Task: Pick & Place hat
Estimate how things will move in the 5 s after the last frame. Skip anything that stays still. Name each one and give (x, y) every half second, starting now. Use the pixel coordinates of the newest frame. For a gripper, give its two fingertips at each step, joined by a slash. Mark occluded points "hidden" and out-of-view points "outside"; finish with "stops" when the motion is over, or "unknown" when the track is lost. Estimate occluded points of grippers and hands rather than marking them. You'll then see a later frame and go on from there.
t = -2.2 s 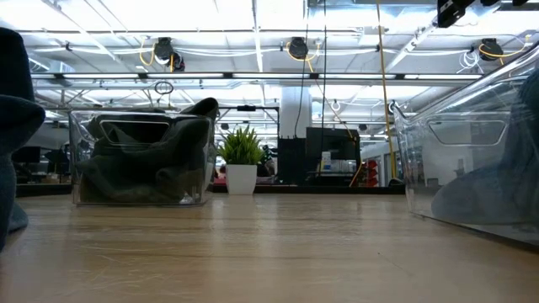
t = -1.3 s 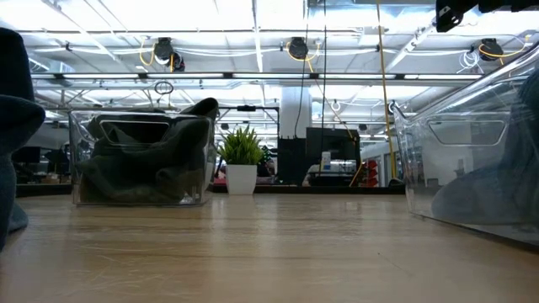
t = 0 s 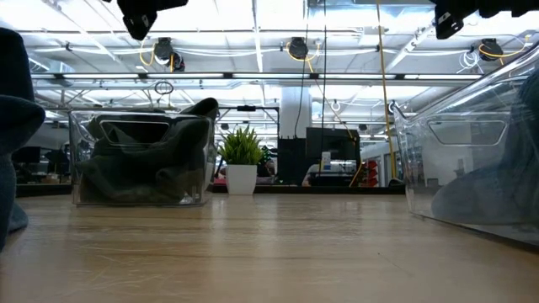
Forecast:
dark navy hat: (10, 72) (10, 72) (10, 72) (10, 72) (10, 72) (10, 72) (10, 72) hidden (24, 19) (125, 15) (226, 12)

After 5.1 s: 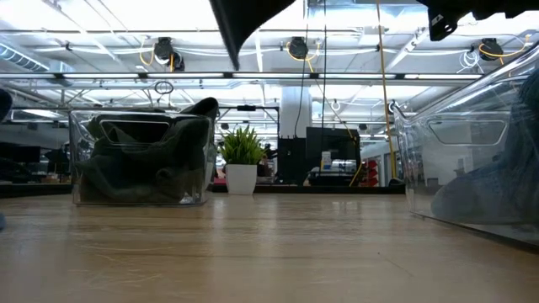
dark navy hat: (246, 12) (247, 11) (252, 12) (276, 7) (282, 8) (276, 9) (277, 7) (275, 4) (263, 4) (272, 12) (318, 16)

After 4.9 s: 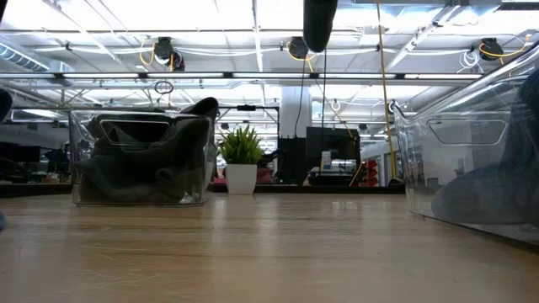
dark navy hat: (320, 15) (307, 19) (311, 19) (314, 19) (323, 18) (366, 17) (408, 15) (413, 14) (419, 14) (431, 17) (434, 30)

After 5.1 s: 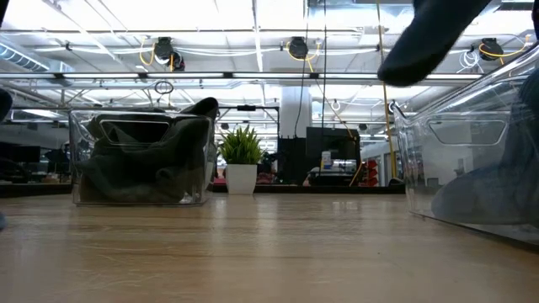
dark navy hat: (435, 32) (492, 41) (536, 21) (509, 21) (465, 34) (467, 40) (479, 44) (487, 51) (494, 60) (491, 63) (489, 74)
clear plastic bin with blue clothing: (482, 153) (482, 153) (482, 153) (478, 152) (465, 149) stops

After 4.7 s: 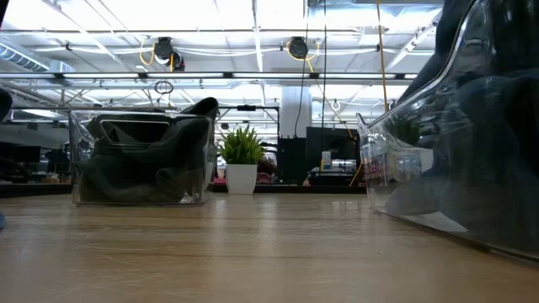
dark navy hat: (483, 61) (493, 82) (488, 89) (480, 81) (467, 74) (440, 67) (446, 66) (450, 66) (447, 65) (443, 64) (443, 62)
clear plastic bin with blue clothing: (465, 149) (465, 149) (465, 149) (465, 149) (465, 149) (455, 150) stops
robot's right gripper: outside outside outside (523, 132)/(533, 147) (485, 112)/(487, 126) (507, 42)/(466, 72) (496, 34)/(447, 39) (478, 39)/(436, 27) outside outside outside

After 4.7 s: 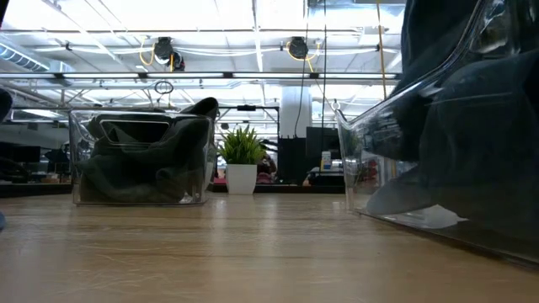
dark navy hat: (442, 64) (444, 60) (445, 57) (447, 55) (448, 55) (453, 57) (455, 57) (460, 61) stops
robot's right gripper: outside outside outside outside outside (534, 72)/(534, 72) outside outside (505, 43)/(505, 43) (440, 22)/(440, 22) (451, 6)/(451, 6)

